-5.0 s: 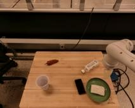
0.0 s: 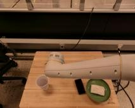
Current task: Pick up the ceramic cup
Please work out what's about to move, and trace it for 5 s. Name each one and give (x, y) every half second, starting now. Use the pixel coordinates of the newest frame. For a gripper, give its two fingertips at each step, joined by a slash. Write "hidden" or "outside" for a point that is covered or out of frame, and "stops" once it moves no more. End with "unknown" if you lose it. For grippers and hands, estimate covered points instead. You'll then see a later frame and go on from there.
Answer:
robot's right gripper: (69, 81)/(58, 69) (67, 84)/(55, 74) (66, 83)/(54, 73) (66, 81)/(52, 72) (65, 80)/(50, 75) (64, 81)/(47, 78) (62, 82)/(44, 80) (59, 82)/(42, 81) (59, 82)/(42, 81) (59, 82)/(43, 81) (58, 84)/(43, 84)

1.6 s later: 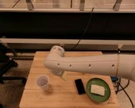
robot's right gripper: (66, 80)/(51, 73) (65, 80)/(49, 75) (63, 81)/(47, 78) (61, 82)/(44, 81) (59, 82)/(42, 81) (59, 82)/(42, 81) (59, 83)/(43, 82) (58, 84)/(43, 84) (58, 84)/(43, 84) (55, 84)/(47, 84) (52, 84)/(51, 84)

